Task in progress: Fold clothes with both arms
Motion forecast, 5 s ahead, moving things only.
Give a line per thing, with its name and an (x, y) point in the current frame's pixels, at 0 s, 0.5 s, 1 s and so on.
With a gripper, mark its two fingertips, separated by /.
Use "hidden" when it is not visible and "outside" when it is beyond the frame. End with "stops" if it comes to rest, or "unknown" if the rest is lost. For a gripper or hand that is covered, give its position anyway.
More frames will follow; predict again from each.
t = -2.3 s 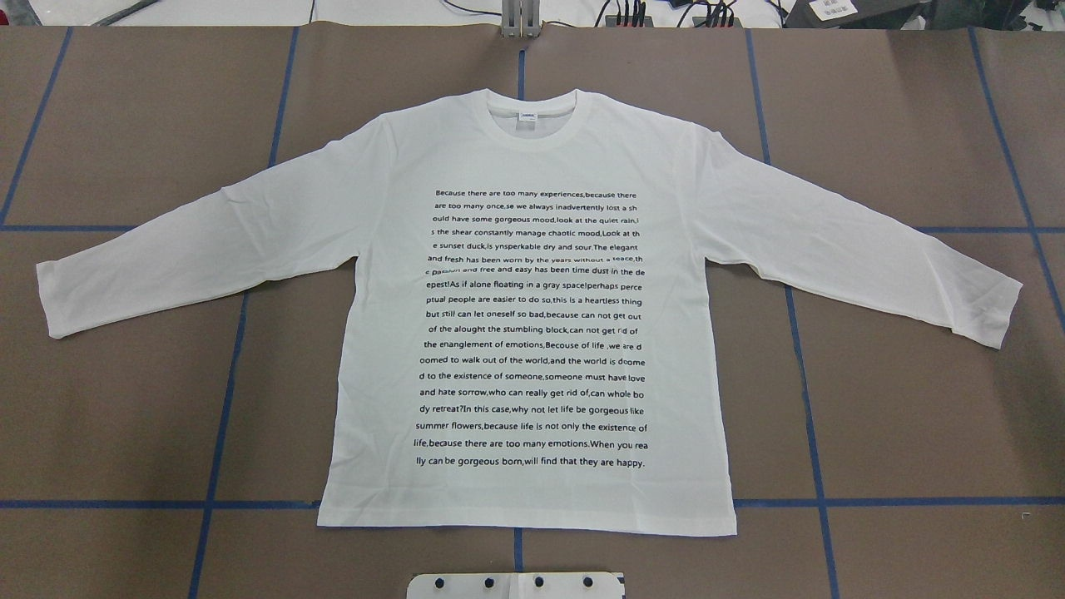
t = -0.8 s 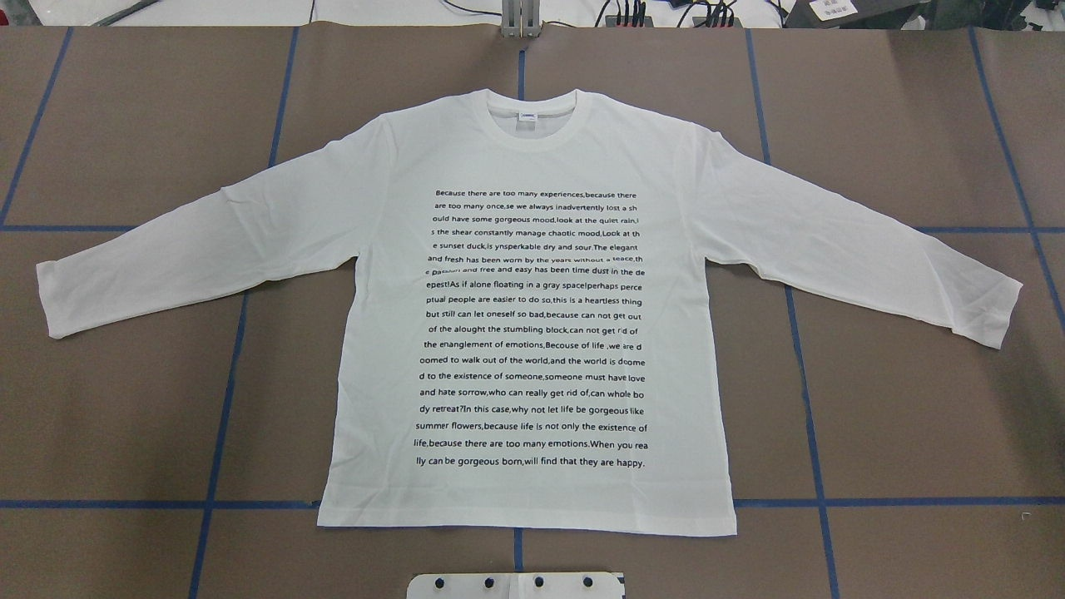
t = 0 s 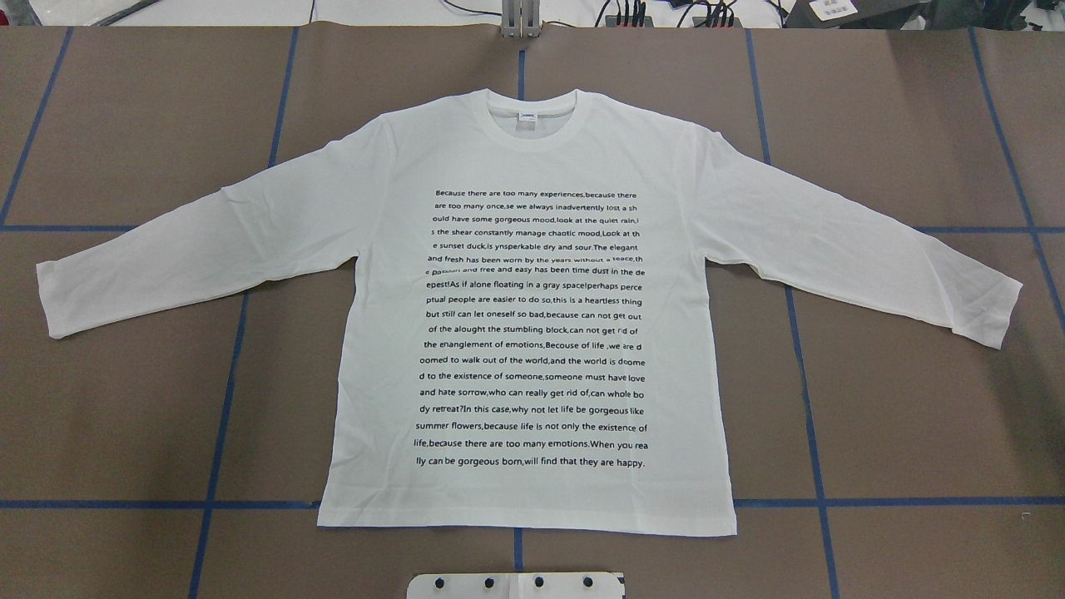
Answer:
white long-sleeved printed shirt: (527, 301) (527, 301) (527, 301) (527, 301) (527, 301) (527, 301) (527, 301) (527, 301) (522, 300) (513, 299) (500, 300)
robot's right gripper: outside (1038, 241)/outside (1008, 261)/(1060, 276) (997, 280)/(1047, 294) (995, 289)/(1038, 300) (996, 293)/(1032, 302) (1009, 300)/(1014, 301) (1000, 287)/(1001, 288) (965, 248)/(966, 248) (841, 192)/(842, 193) (679, 137)/(680, 137)

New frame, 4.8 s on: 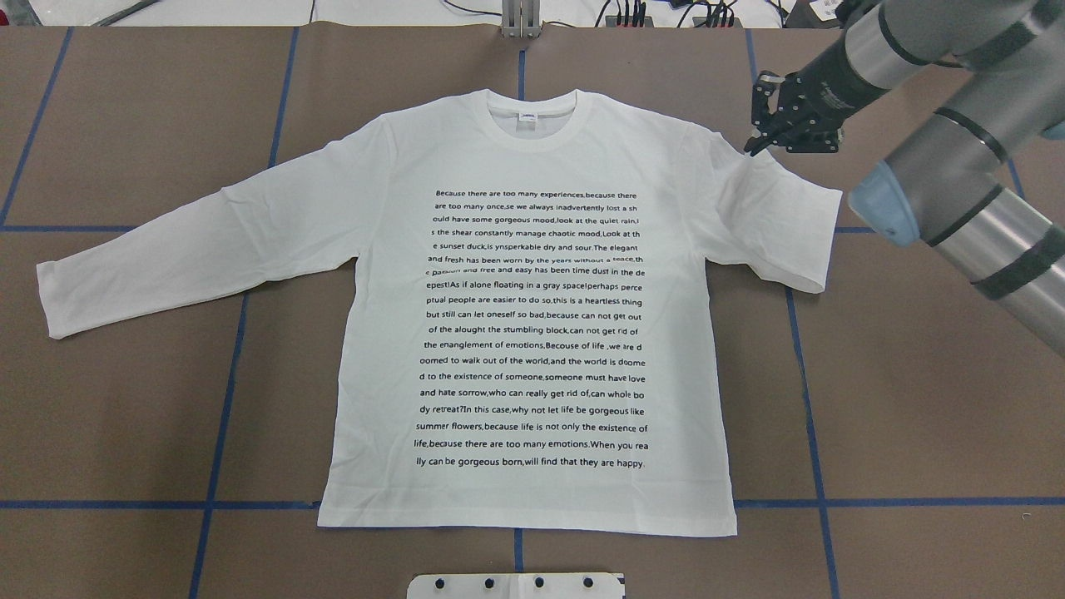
white long-sleeved printed shirt: (506, 298) (493, 302) (484, 305) stops
robot's right gripper: (748, 151)/(750, 152) (579, 123)/(580, 124) (472, 135)/(473, 136) (434, 167)/(435, 168) (416, 191)/(417, 192) (394, 197)/(395, 198) (393, 209)/(394, 210) (387, 221)/(389, 222) (354, 210)/(391, 233) (354, 186)/(411, 224) (508, 161)/(568, 195)

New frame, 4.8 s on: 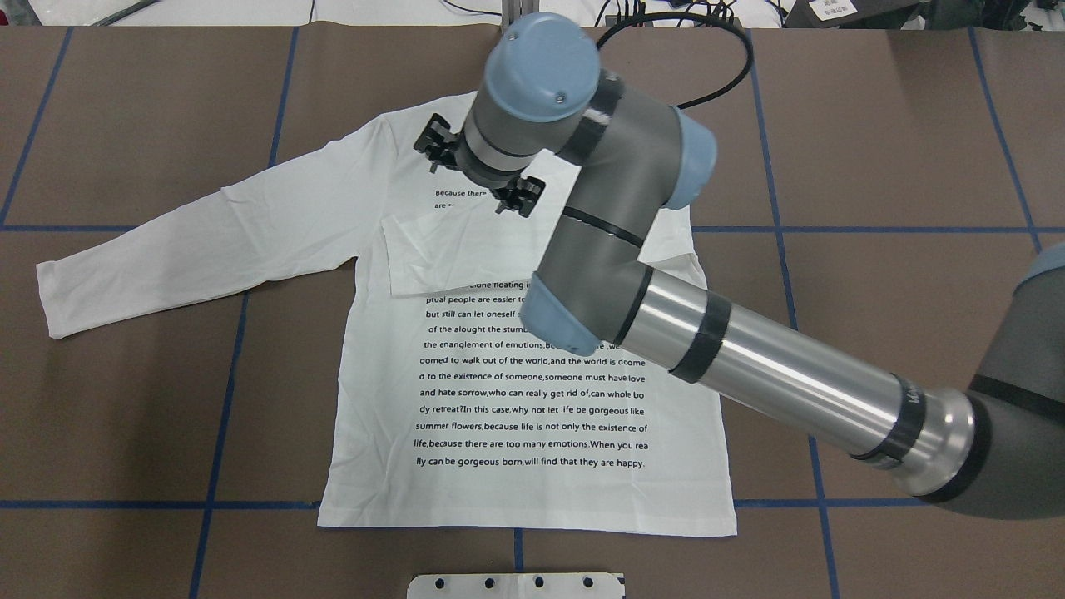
robot's left gripper: outside outside outside/(35, 250) (14, 255)/(44, 262) (24, 253)/(50, 259) (32, 258)/(59, 264) (36, 264)/(61, 269) (38, 266)/(59, 271) (36, 267)/(59, 272) (39, 270)/(57, 274) (58, 277)/(59, 278)
robot's right gripper: (442, 169)/(501, 205) (571, 151)/(631, 182) (616, 151)/(676, 179) (636, 157)/(695, 183) (646, 164)/(705, 189) (648, 165)/(707, 190) (651, 166)/(709, 191) (652, 164)/(710, 189) (654, 158)/(712, 184) (658, 153)/(716, 180) (661, 153)/(720, 180)

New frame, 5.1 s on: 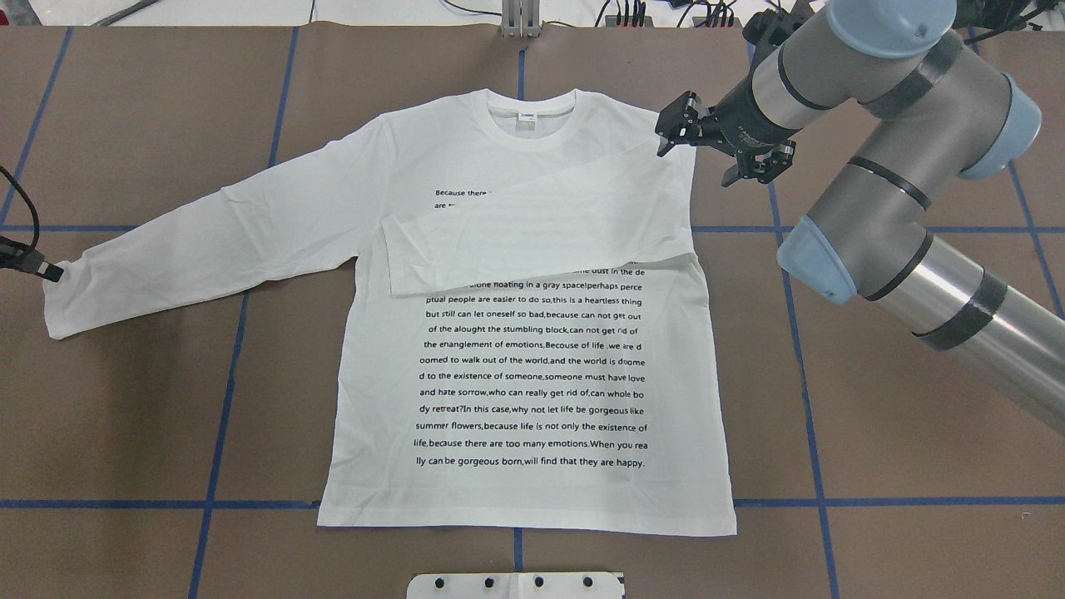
white long-sleeved printed shirt: (481, 308) (490, 309) (506, 311) (521, 317) (530, 320) stops
robot's left gripper: (60, 276)/(61, 277) (105, 236)/(105, 236) (284, 175)/(285, 175) (462, 162)/(463, 162) (607, 165)/(609, 164) (652, 188)/(653, 187) (668, 218)/(669, 218) (675, 226)/(677, 226) (680, 239)/(681, 239) (694, 247)/(695, 247) (698, 250)/(717, 244)
robot's right gripper: (663, 153)/(722, 180) (687, 155)/(744, 183) (748, 151)/(804, 180) (841, 173)/(898, 201) (874, 194)/(929, 221) stops

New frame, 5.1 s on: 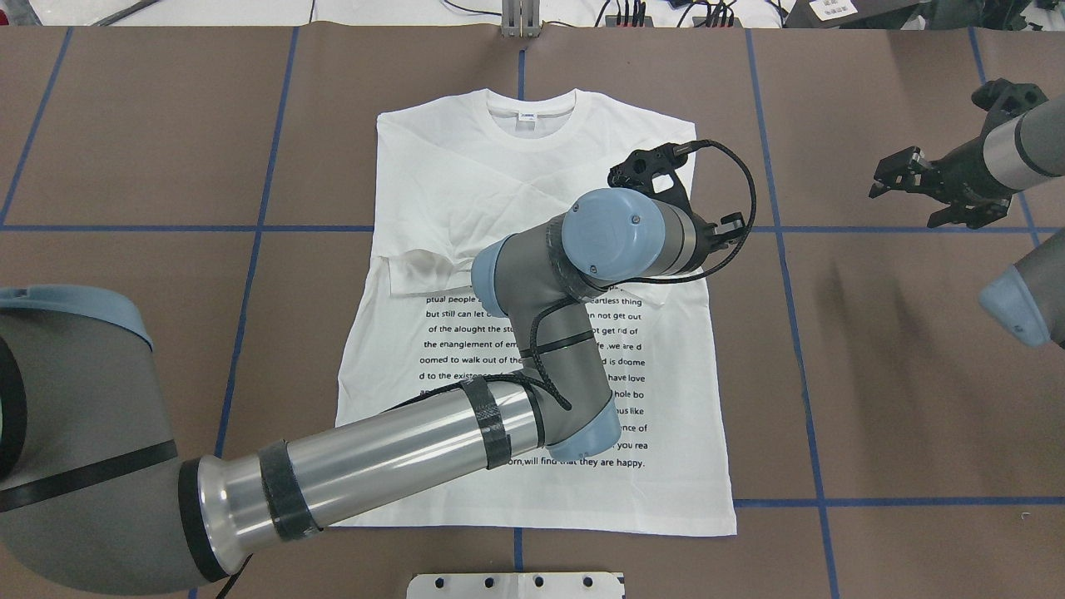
robot's left gripper: (696, 251)/(723, 242) (690, 250)/(749, 230) (568, 252)/(624, 240) (425, 218)/(475, 218) (341, 213)/(389, 214) (327, 217)/(375, 217) (327, 217)/(375, 218) (328, 218)/(376, 218) (330, 219)/(379, 217) (338, 236)/(386, 226) (331, 327)/(379, 313)
robot's right gripper: (873, 193)/(927, 221) (841, 202)/(893, 230) (761, 250)/(805, 289) (726, 324)/(771, 366) (692, 417)/(740, 462) (691, 484)/(738, 530) (698, 499)/(742, 541) (707, 505)/(736, 534) (716, 514)/(728, 526) (721, 518)/(724, 521) (728, 514)/(731, 516)

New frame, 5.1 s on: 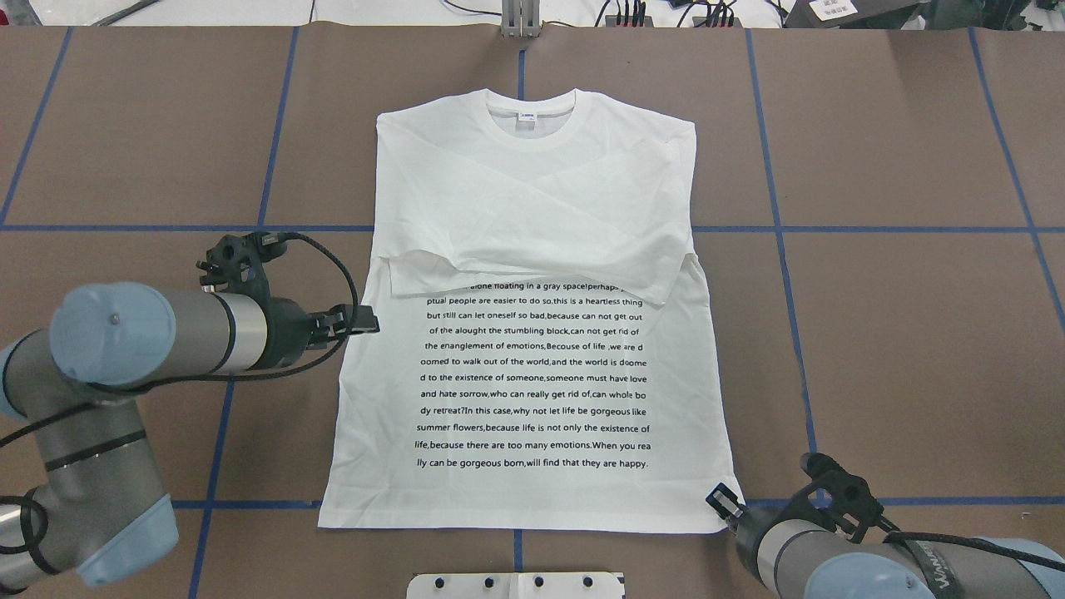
robot's left gripper: (329, 339)/(377, 325) (326, 437)/(378, 421) (325, 494)/(378, 476) (318, 509)/(369, 491) (310, 515)/(360, 498) (309, 520)/(354, 505) (314, 521)/(351, 509) (327, 520)/(338, 517) (335, 523)/(336, 522) (332, 532)/(334, 531) (335, 550)/(336, 549)

